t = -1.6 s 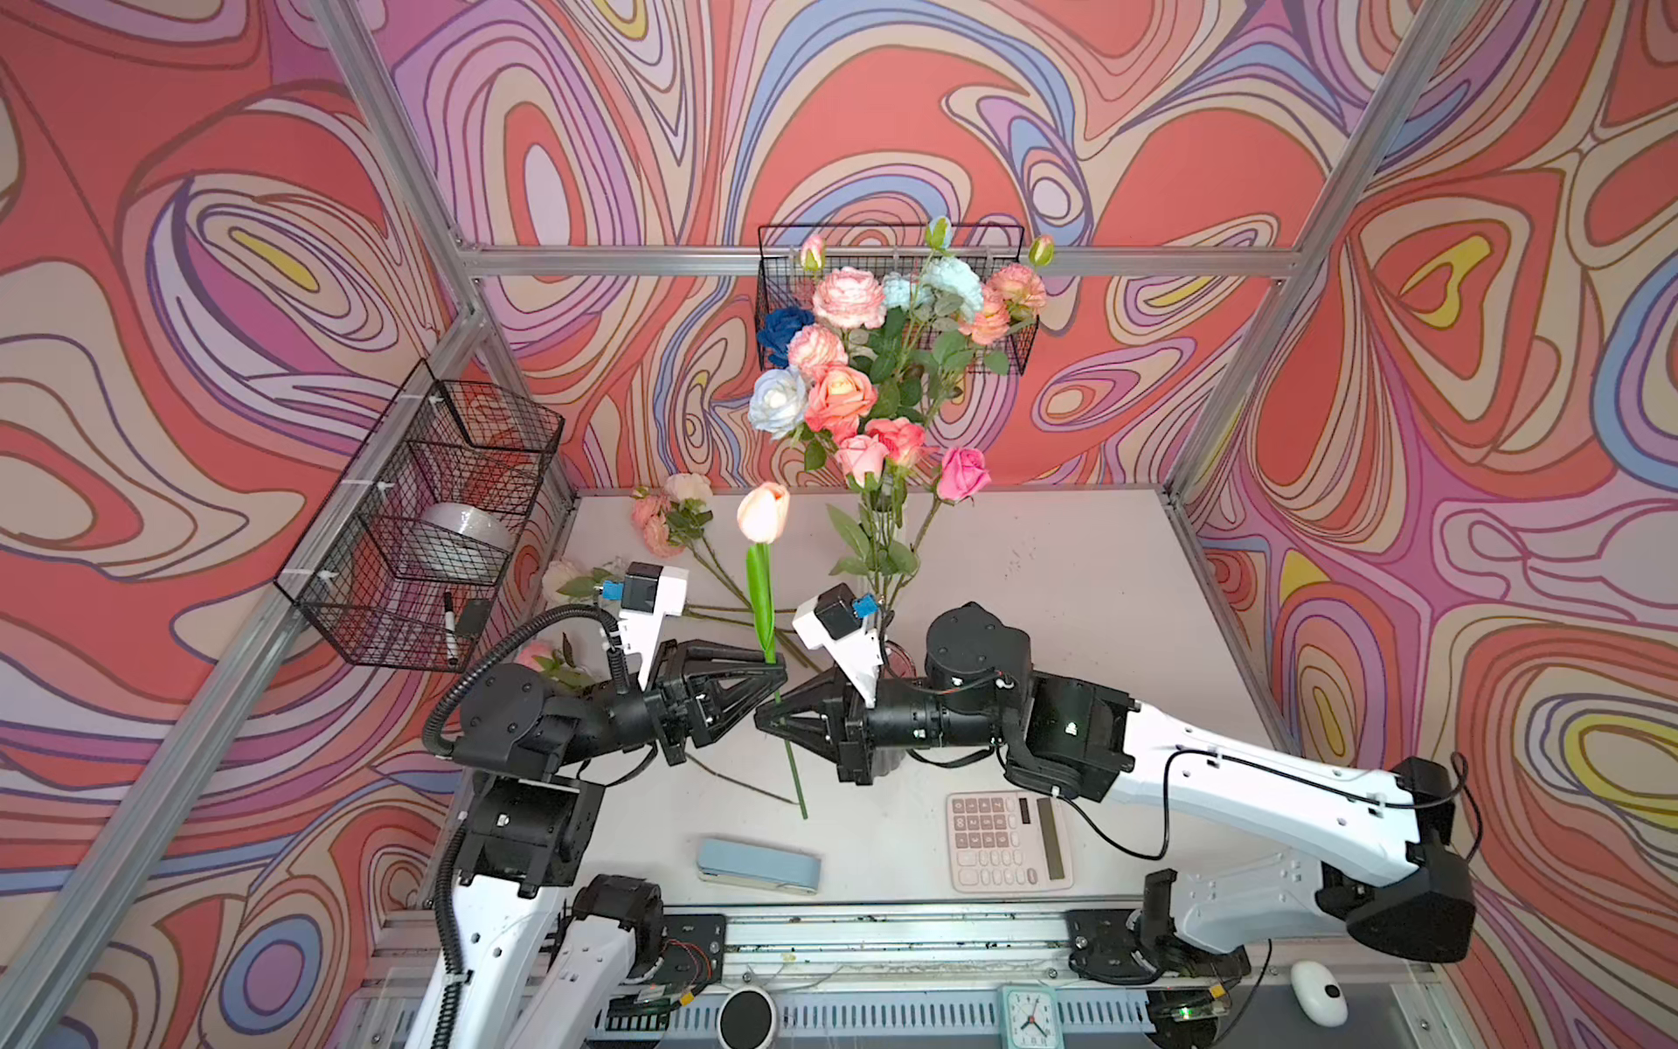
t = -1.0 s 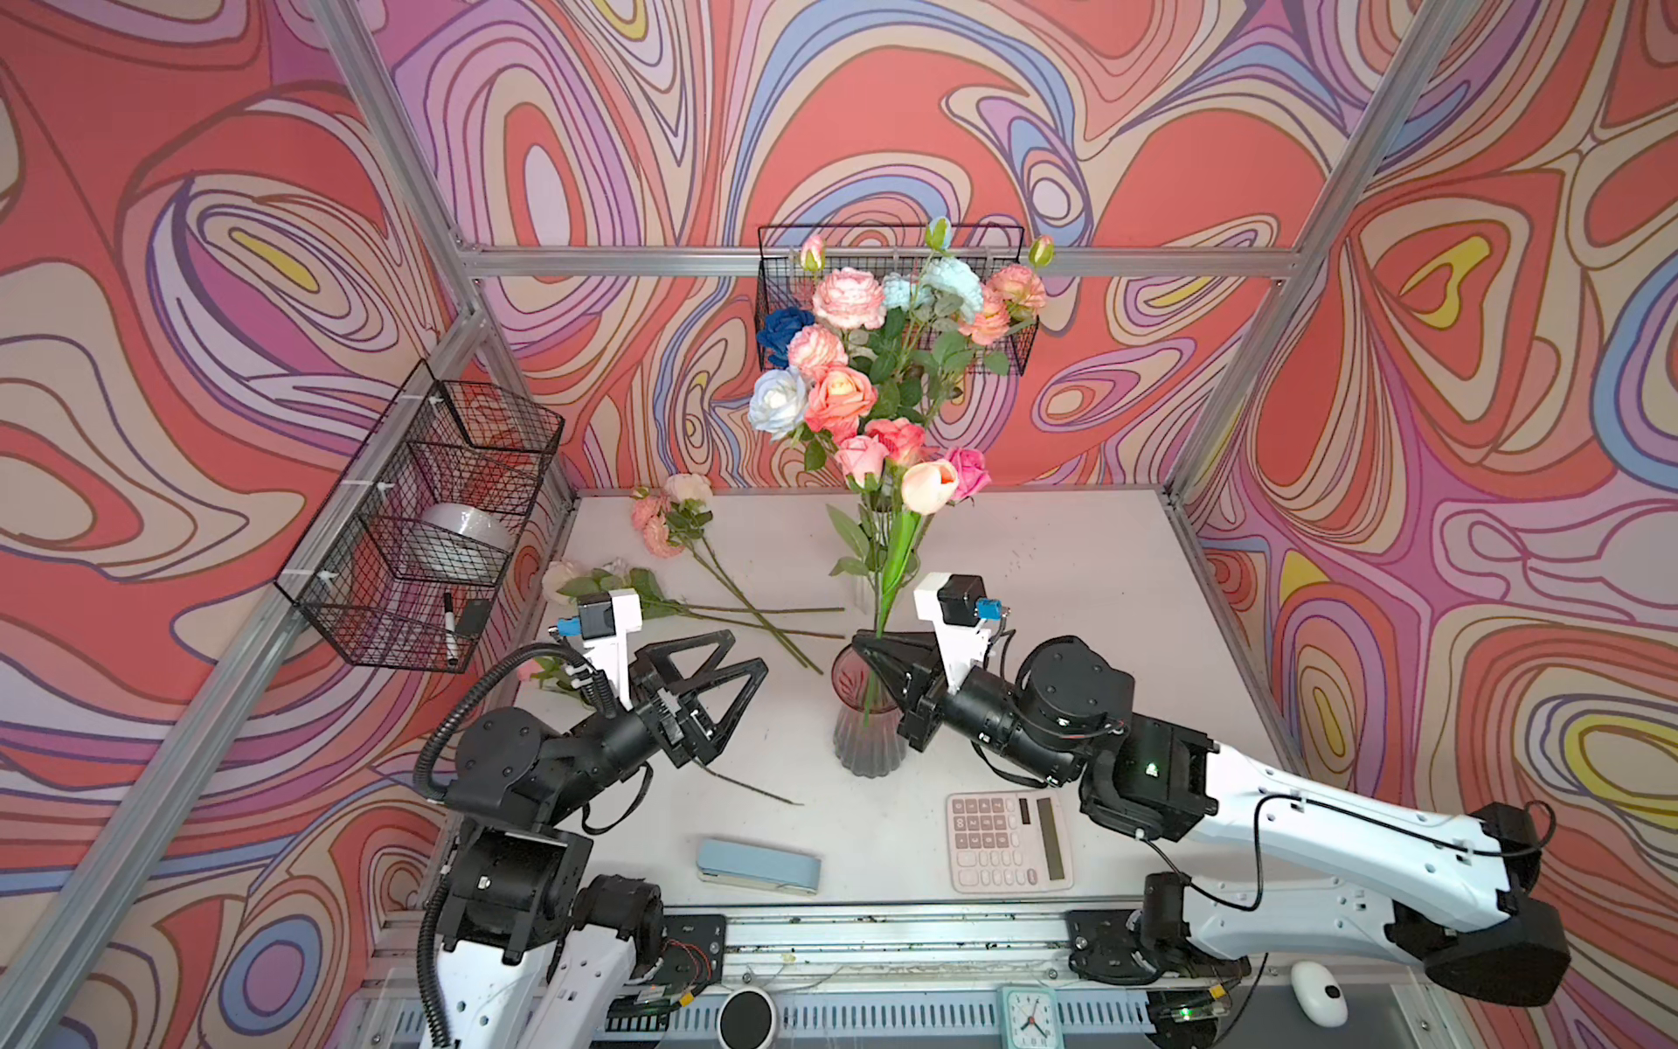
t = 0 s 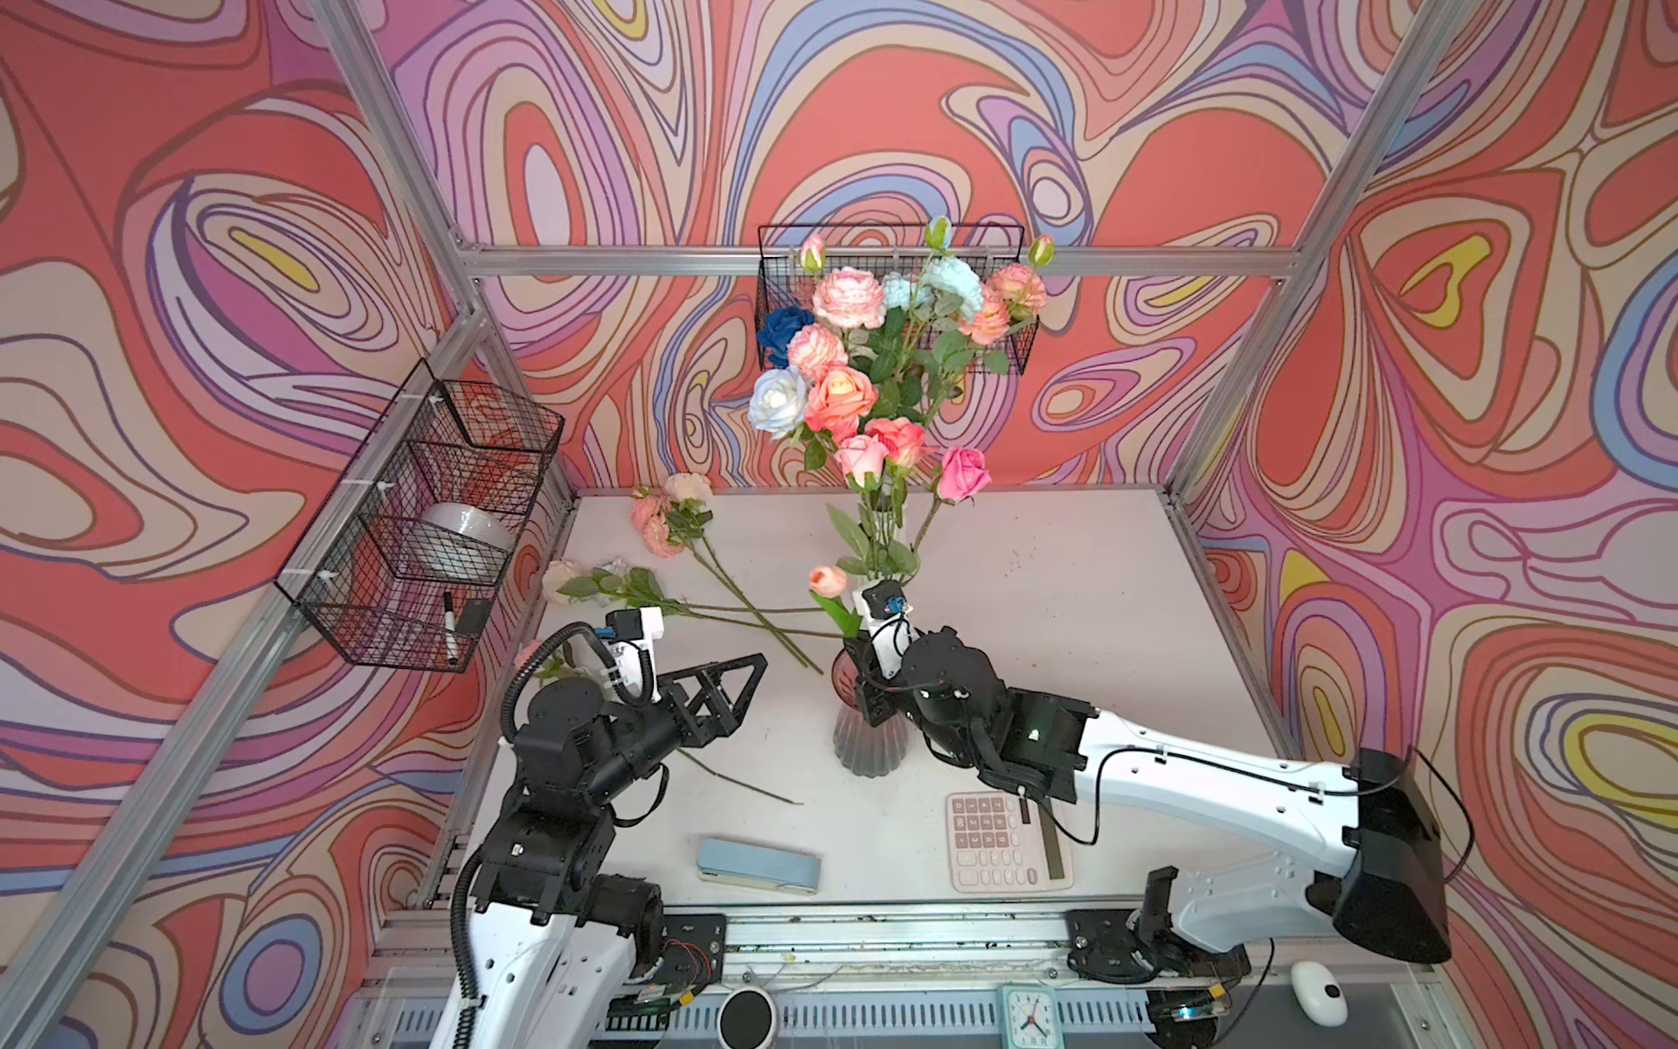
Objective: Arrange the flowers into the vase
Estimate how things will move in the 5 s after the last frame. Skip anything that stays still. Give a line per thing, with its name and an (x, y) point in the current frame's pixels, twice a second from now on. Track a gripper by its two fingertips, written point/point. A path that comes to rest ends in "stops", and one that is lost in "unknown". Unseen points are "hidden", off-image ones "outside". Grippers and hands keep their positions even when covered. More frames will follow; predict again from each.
large cream rose: (666, 598) (666, 598) (666, 598) (666, 598) (666, 598) (666, 598) (666, 598) (676, 577) (657, 527) (600, 492) (615, 504)
robot's left gripper: (721, 667)/(762, 660) (706, 673)/(753, 652) (689, 668)/(735, 632) (711, 635)/(731, 611) (716, 627)/(725, 611) (720, 619)/(727, 605) (724, 612)/(728, 602) (723, 597)/(724, 594) (685, 535)/(687, 532) (659, 559)/(662, 557) (689, 605)/(693, 606)
robot's right gripper: (847, 641)/(854, 637) (834, 647)/(863, 631) (891, 658)/(919, 638) (925, 672)/(950, 653) (940, 668)/(965, 650) (937, 668)/(963, 650) (933, 668)/(961, 650) (933, 668)/(961, 650) (939, 667)/(966, 649) (934, 671)/(960, 652) (806, 711)/(829, 675)

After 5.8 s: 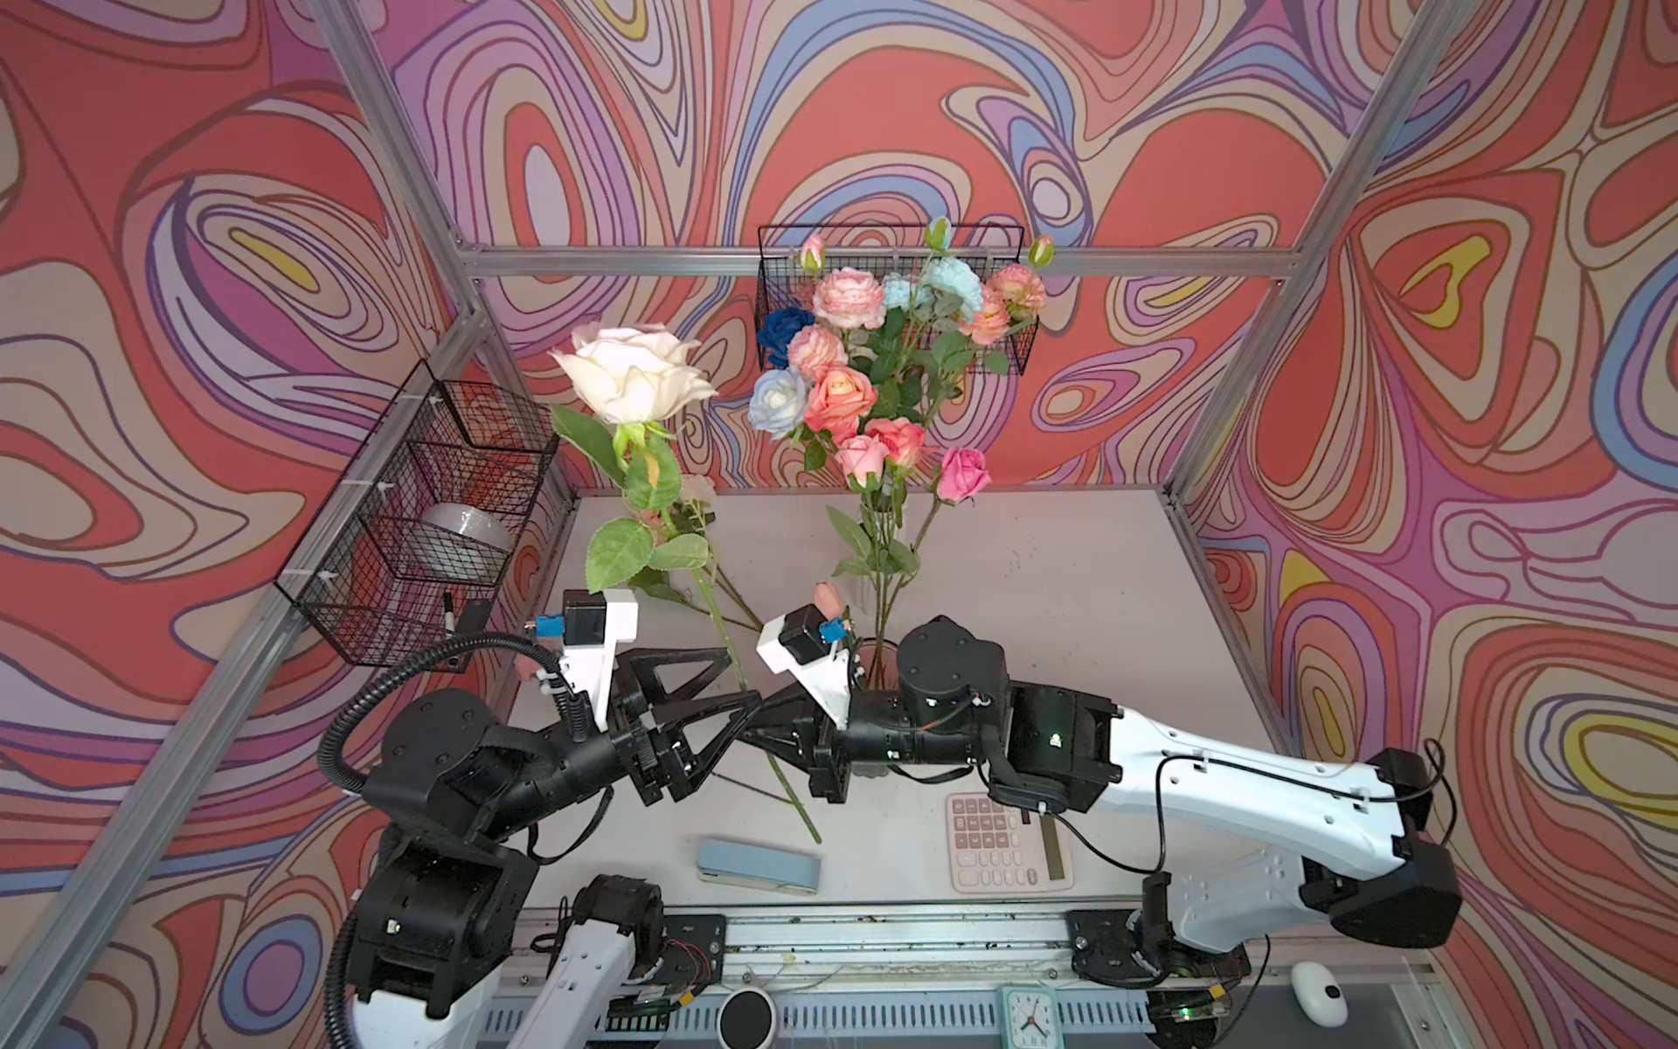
large cream rose: (679, 535) (852, 493) (1021, 454) (965, 503) (957, 564) stops
light pink rose: (637, 721) (637, 721) (637, 721) (637, 721) (637, 721) (637, 721) (637, 721) (637, 721) (642, 712) (650, 694) (651, 664)
robot's left gripper: (731, 654)/(759, 696) (693, 650)/(739, 671) (691, 652)/(738, 664) (692, 651)/(740, 661) (699, 655)/(746, 656) (698, 677)/(747, 650) (688, 690)/(713, 663) (628, 754)/(649, 720) (633, 741)/(644, 723) (657, 702)/(658, 700) (652, 664)/(653, 661)
robot's right gripper: (731, 726)/(731, 725) (857, 648)/(857, 647) (908, 572)/(908, 572) (900, 615)/(902, 615) (889, 645)/(930, 636) (914, 687)/(958, 671) (932, 704)/(964, 685) (944, 707)/(974, 688) (958, 706)/(987, 687) stops

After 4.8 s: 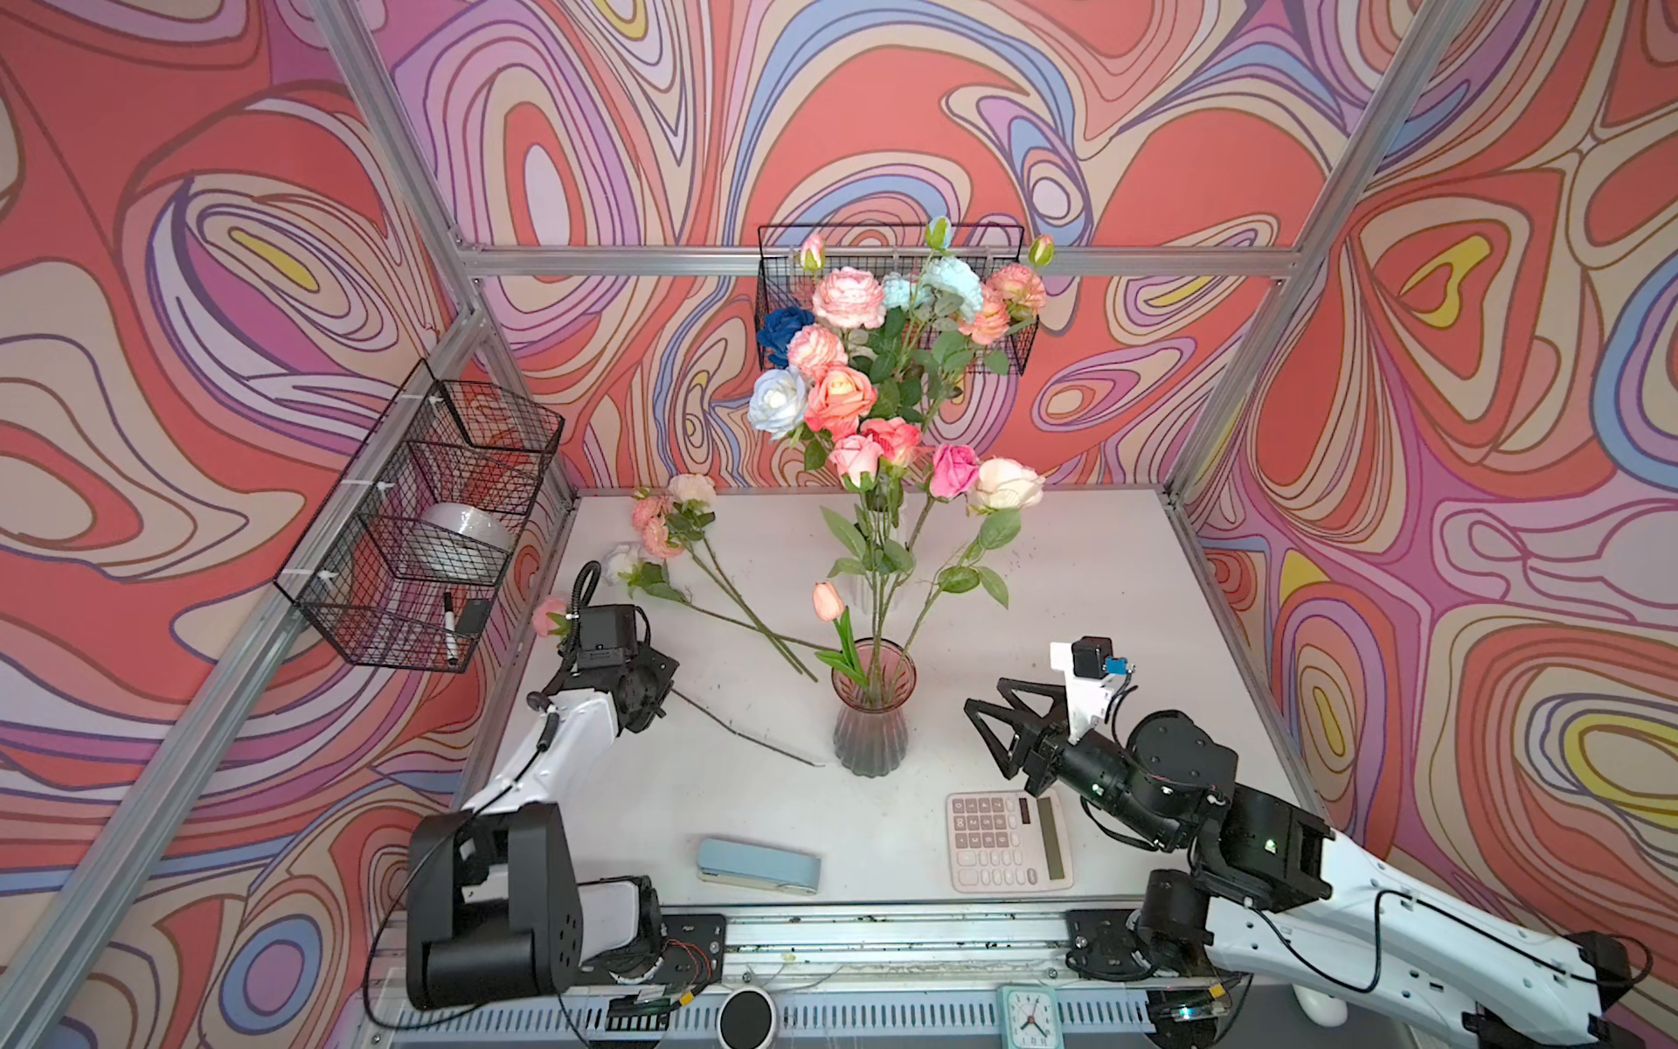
light pink rose: (655, 682) (628, 622) (615, 536) (682, 474) (806, 444) (930, 413) (933, 432) (920, 481) (907, 537) (897, 582) (897, 582)
robot's left gripper: (659, 683)/(660, 680) (641, 635)/(642, 633) (610, 556)/(612, 554) (715, 523)/(717, 523) (843, 527)/(845, 528) (928, 504)/(931, 506) (908, 492)/(911, 494) (900, 569)/(903, 570) (883, 599)/(904, 608) (820, 604)/(870, 625) (675, 620)/(735, 603)
robot's right gripper: (966, 704)/(996, 686) (949, 708)/(980, 685) (946, 693)/(976, 666) (944, 691)/(973, 663) (953, 684)/(983, 657) (977, 676)/(1009, 648) (975, 676)/(1008, 647) (975, 676)/(1008, 647) (978, 680)/(1010, 651) (970, 683)/(1005, 655) (949, 696)/(985, 671)

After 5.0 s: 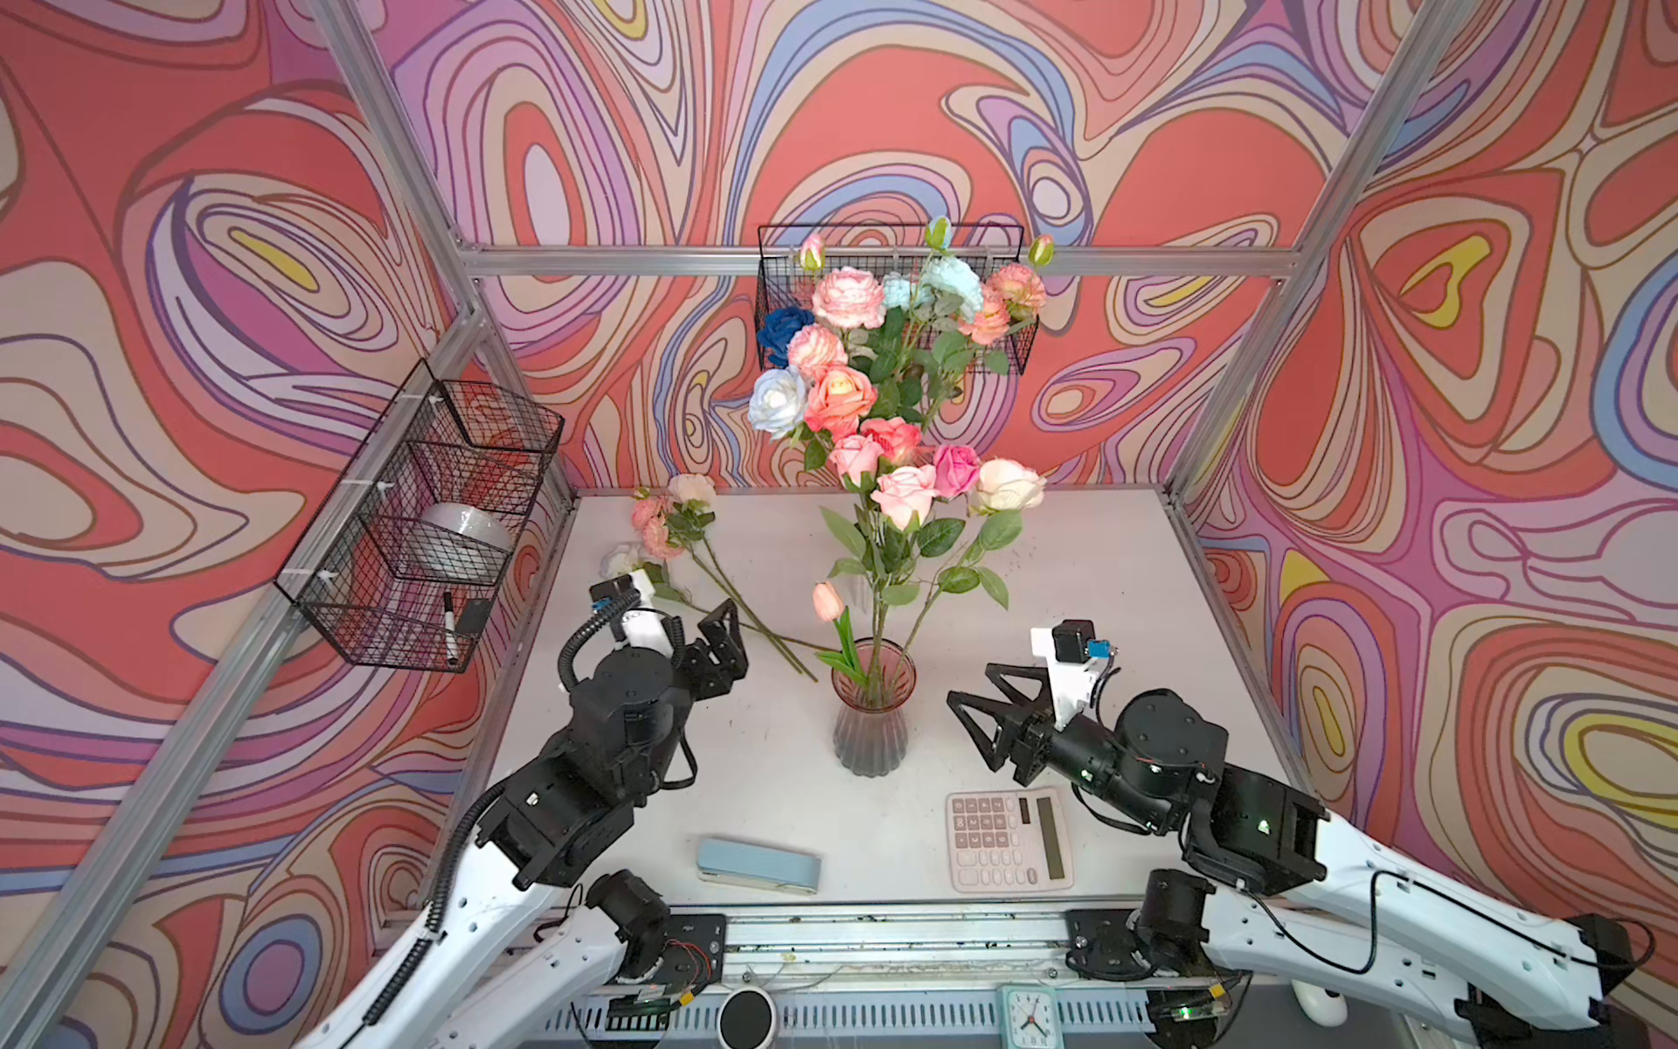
pale blue-white rose: (703, 608) (703, 608) (703, 608) (703, 608) (703, 608) (703, 608) (698, 605) (675, 582) (645, 555) (672, 555) (737, 561)
robot's left gripper: (676, 620)/(735, 603) (685, 659)/(710, 627) (692, 610)/(710, 581) (707, 606)/(721, 582) (704, 620)/(718, 596) (703, 618)/(713, 603) (705, 626)/(706, 624) (674, 582)/(676, 579) (636, 572)/(639, 570) (712, 592)/(714, 592) (750, 626)/(753, 630)
robot's right gripper: (949, 696)/(985, 671) (961, 695)/(995, 669) (972, 694)/(1007, 669) (961, 697)/(999, 671) (963, 694)/(1003, 668) (978, 691)/(1018, 667) (994, 692)/(1033, 667) (999, 691)/(1037, 667) (968, 699)/(1003, 668) (800, 745)/(827, 688) (744, 702)/(760, 673)

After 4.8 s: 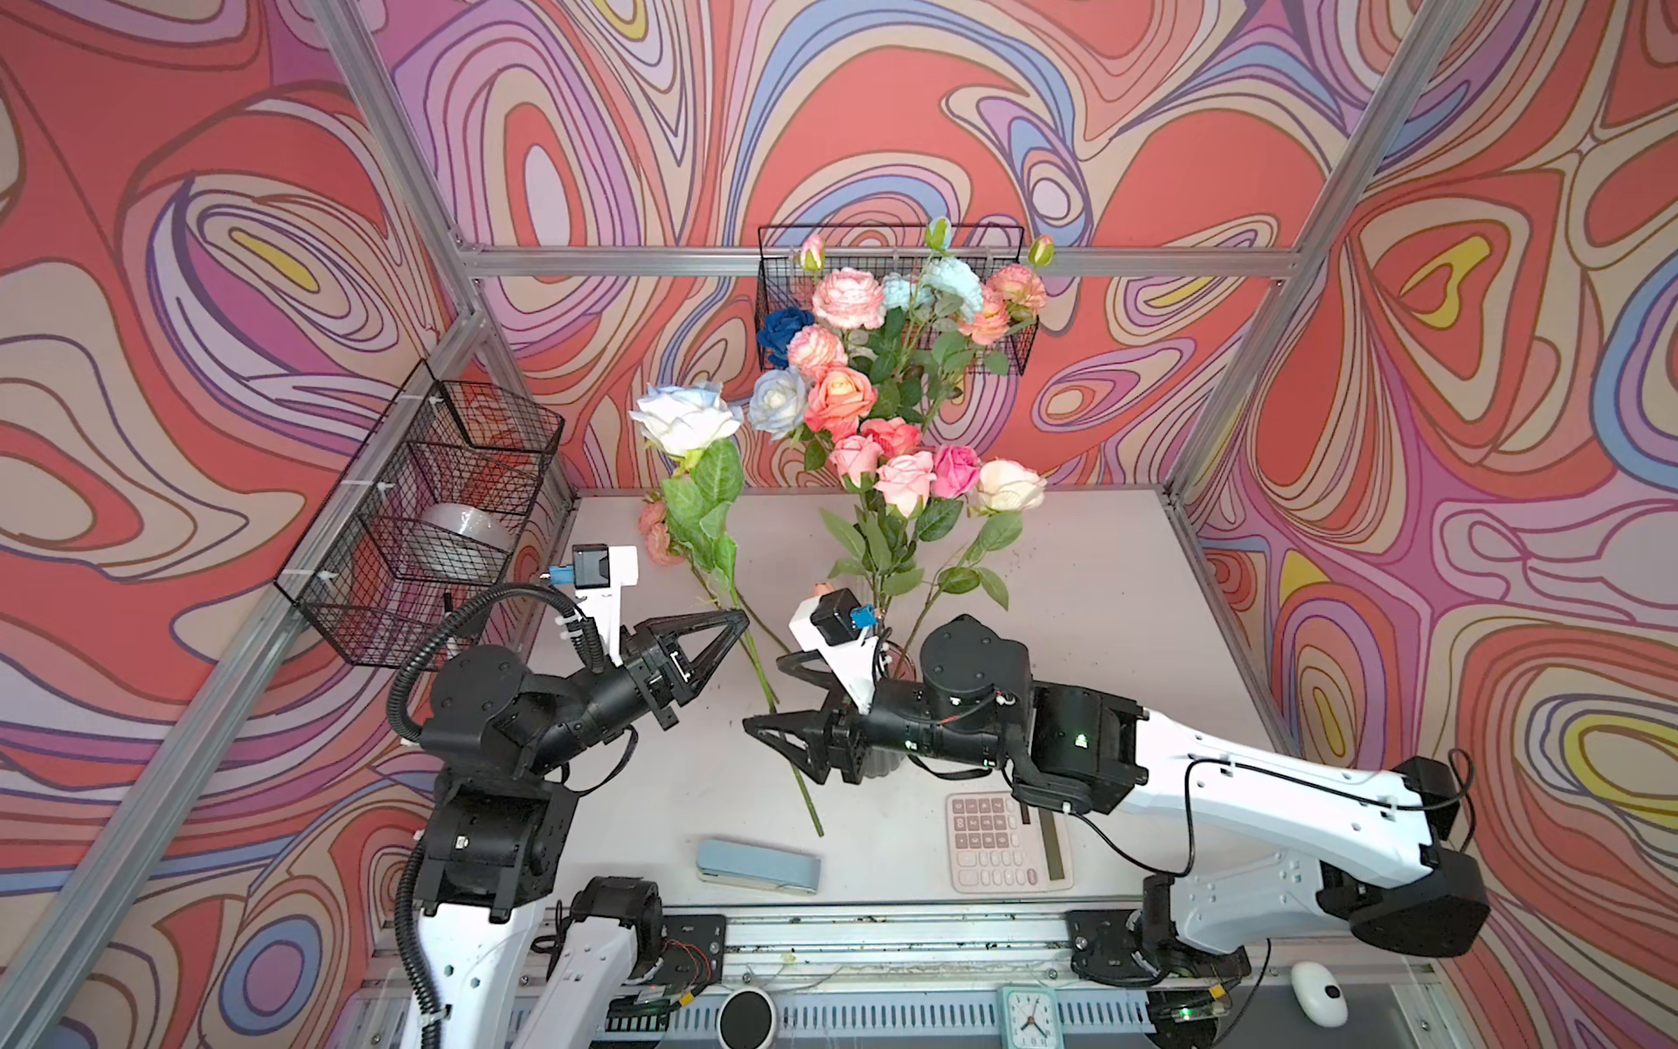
pale blue-white rose: (721, 566) (767, 551) (814, 535) (860, 519) (862, 607) (826, 609) stops
robot's left gripper: (743, 616)/(745, 617) (741, 617)/(759, 645) (720, 620)/(751, 640) (720, 634)/(753, 642) (720, 642)/(754, 639) (710, 659)/(748, 634) (710, 641)/(735, 619) (697, 608)/(719, 589) (694, 599)/(715, 582) (705, 593)/(709, 590) (694, 590)/(697, 588)
robot's right gripper: (747, 724)/(778, 668) (752, 683)/(752, 683) (884, 613)/(884, 613) (867, 576)/(867, 576) (869, 630)/(879, 625) (889, 654)/(924, 641) (934, 670)/(960, 658) (951, 674)/(976, 662) (954, 672)/(979, 661) (964, 669)/(990, 658) (977, 667)/(1003, 657)

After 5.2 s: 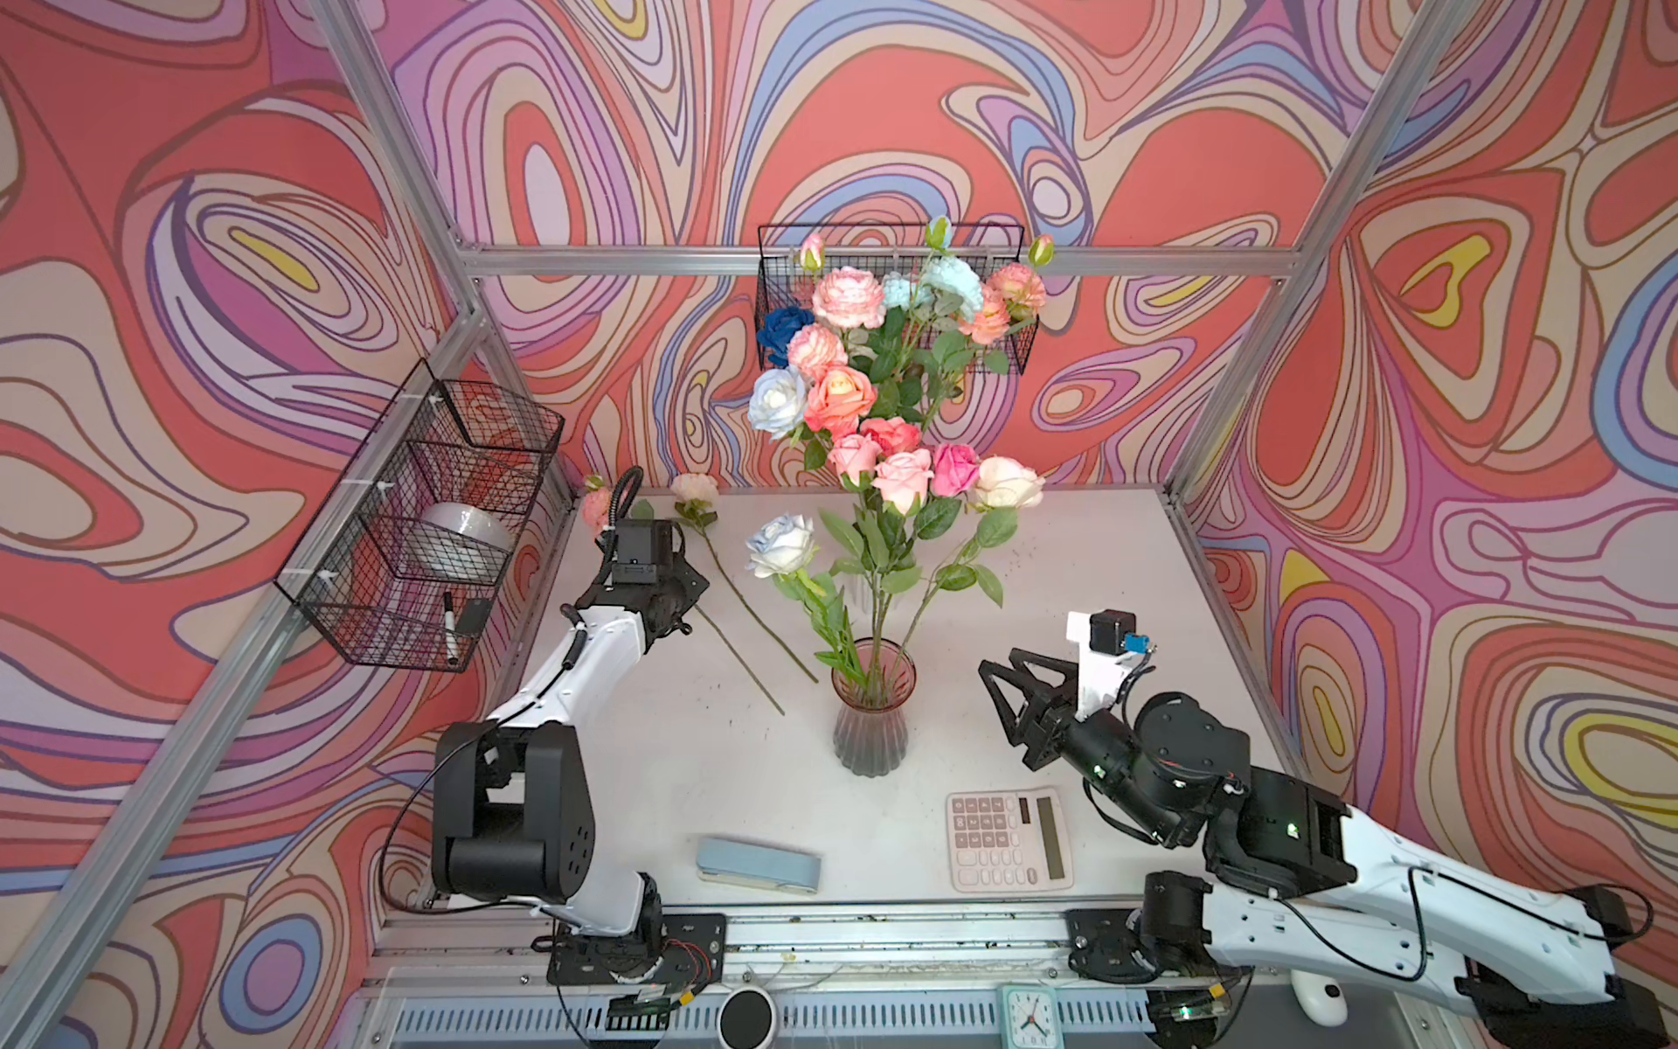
peach multi-bloom flower stem: (666, 577) (644, 605) (645, 619) (663, 618) (694, 598) (830, 517) (876, 496) (879, 542) (894, 593) stops
robot's left gripper: (682, 588)/(684, 585) (669, 626)/(672, 624) (665, 666)/(668, 665) (708, 683)/(710, 683) (702, 677)/(728, 695) (664, 669)/(708, 677) (669, 673)/(714, 671) (672, 671)/(718, 666) (676, 671)/(725, 651) (688, 662)/(738, 625) (710, 591)/(739, 569)
robot's right gripper: (982, 665)/(1009, 655) (973, 671)/(1000, 660) (843, 739)/(868, 710) (719, 790)/(742, 749) (721, 770)/(721, 769) (845, 680)/(845, 680) (863, 620)/(863, 620) (869, 656)/(884, 648) (874, 677)/(916, 658) (934, 709)/(966, 686) (948, 712)/(977, 689)

